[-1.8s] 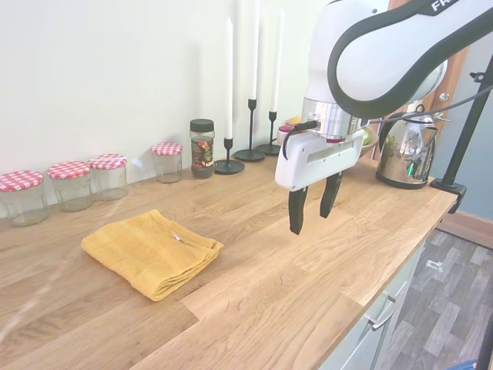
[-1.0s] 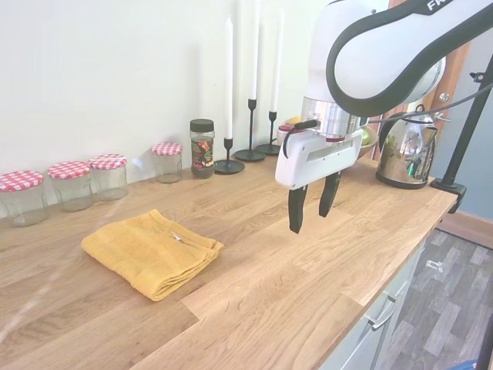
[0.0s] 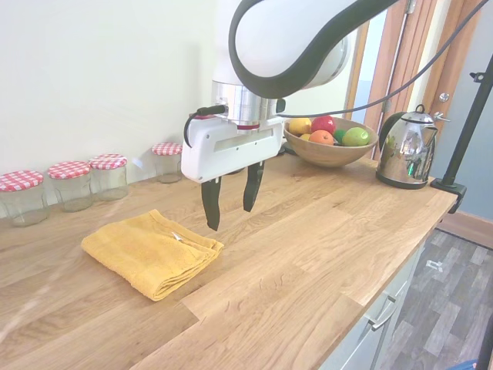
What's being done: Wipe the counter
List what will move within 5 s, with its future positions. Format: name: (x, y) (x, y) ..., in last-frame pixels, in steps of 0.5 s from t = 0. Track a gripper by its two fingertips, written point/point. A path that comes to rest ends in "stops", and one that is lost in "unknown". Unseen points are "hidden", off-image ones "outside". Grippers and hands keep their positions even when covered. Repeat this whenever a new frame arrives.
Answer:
yellow towel: (153, 252) (153, 252) (153, 252) (153, 252) (153, 252) (153, 252) (153, 251) (154, 247) (159, 244) (183, 232) (231, 209)
robot gripper: (214, 230)/(247, 210) (171, 230)/(209, 210) (160, 246)/(197, 224) (148, 264)/(186, 238) (147, 272)/(185, 242) (147, 273)/(185, 242) (153, 269)/(180, 245) (160, 264)/(173, 247) (166, 259)/(176, 244) (191, 246)/(199, 232) (241, 221)/(249, 209)

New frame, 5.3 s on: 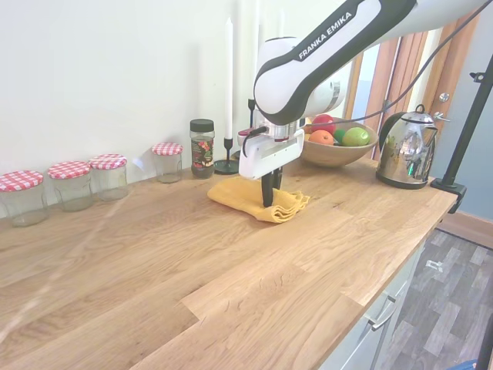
yellow towel: (257, 197) (276, 191) (277, 192) (262, 201) (219, 230) (179, 256) (154, 267) (146, 271) (144, 276) (142, 280) (141, 281)
robot gripper: (268, 207)/(275, 195) (286, 200)/(293, 189) (287, 201)/(294, 190) (271, 211)/(278, 200) (227, 243)/(236, 230) (186, 270)/(196, 255) (159, 282)/(170, 265) (151, 287)/(163, 269) (143, 293)/(164, 269) (133, 298)/(169, 268) (123, 300)/(169, 265)

